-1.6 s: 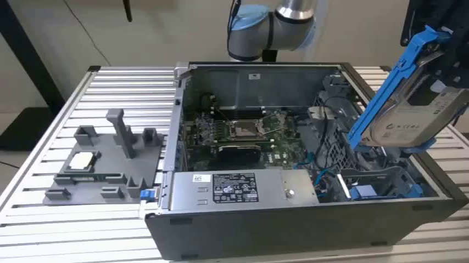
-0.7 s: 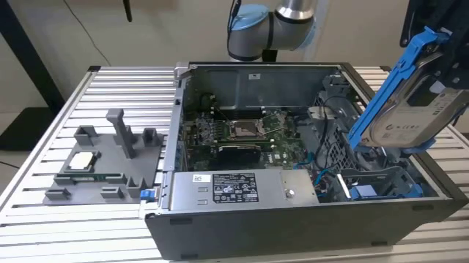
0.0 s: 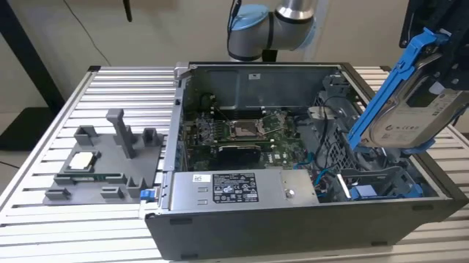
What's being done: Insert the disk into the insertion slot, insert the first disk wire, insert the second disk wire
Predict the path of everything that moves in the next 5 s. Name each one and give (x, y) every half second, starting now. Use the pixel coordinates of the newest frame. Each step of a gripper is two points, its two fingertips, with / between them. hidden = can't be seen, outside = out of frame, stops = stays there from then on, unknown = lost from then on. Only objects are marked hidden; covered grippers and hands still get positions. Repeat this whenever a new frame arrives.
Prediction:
hard disk in blue caddy: (418, 98) (416, 100) (415, 101) (415, 102) (415, 103) (414, 104) (413, 107) (411, 112) (411, 115) stops
gripper: (403, 93)/(415, 105) (402, 94)/(414, 106) (400, 97)/(411, 109) (399, 98)/(411, 110) (399, 98)/(411, 110) (399, 98)/(411, 110) (397, 101)/(409, 113) (395, 106)/(406, 118) (397, 110)/(408, 122) (397, 114)/(408, 126) (397, 115)/(408, 127)

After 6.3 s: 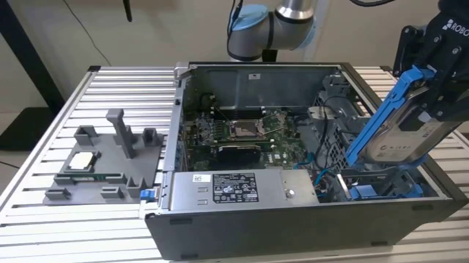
hard disk in blue caddy: (408, 121) (406, 125) (403, 128) (401, 131) (398, 134) (398, 137) (397, 140) (395, 143) (393, 146) (391, 149) (388, 153)
gripper: (396, 117)/(406, 129) (394, 120)/(404, 132) (392, 122)/(402, 134) (390, 125)/(399, 137) (387, 129)/(397, 141) (388, 132)/(398, 144) (388, 135)/(397, 147) (387, 138)/(396, 150) (385, 140)/(394, 152) (383, 144)/(391, 156) (380, 148)/(388, 160)

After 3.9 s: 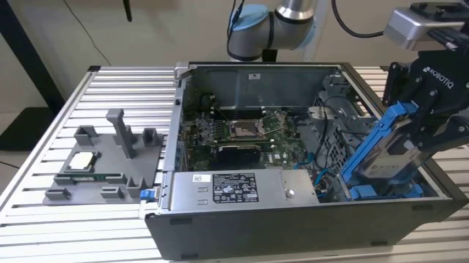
hard disk in blue caddy: (394, 145) (391, 149) (389, 152) (386, 156) (382, 162) (374, 172) (372, 177) (370, 180) (369, 184) (367, 187) (367, 188)
gripper: (386, 140)/(394, 152) (383, 143)/(392, 155) (380, 147)/(389, 159) (378, 151)/(386, 163) (376, 153)/(384, 165) (376, 153)/(384, 166) (374, 149)/(387, 168) (377, 144)/(391, 164) (376, 140)/(389, 158) (373, 136)/(386, 154) (372, 134)/(384, 152)

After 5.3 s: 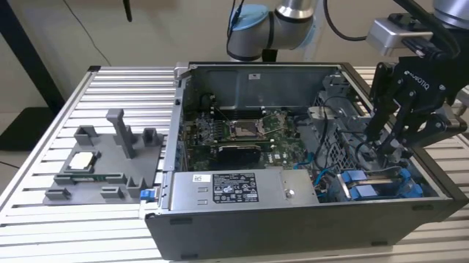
gripper: (371, 133)/(384, 151) (372, 131)/(384, 149) (369, 129)/(381, 146) (368, 129)/(380, 146) (368, 129)/(381, 146) (369, 130)/(380, 145) (369, 130)/(379, 143) stops

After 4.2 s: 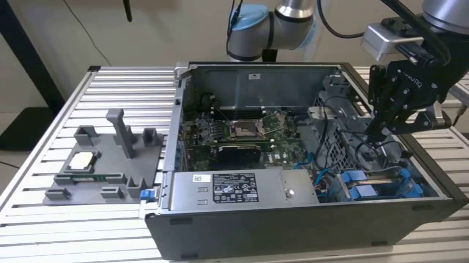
black disk wire: (358, 134) (358, 134) (359, 134) (360, 135) (362, 135) (363, 136) (364, 137) stops
gripper: (372, 134)/(375, 139) (372, 135)/(376, 140) (374, 137)/(377, 141) (376, 139)/(379, 143) (378, 142)/(381, 146) (380, 144)/(383, 148) (381, 146)/(385, 150) (383, 148)/(387, 152) (385, 150)/(388, 154) (384, 152)/(387, 156) (384, 154)/(387, 158)

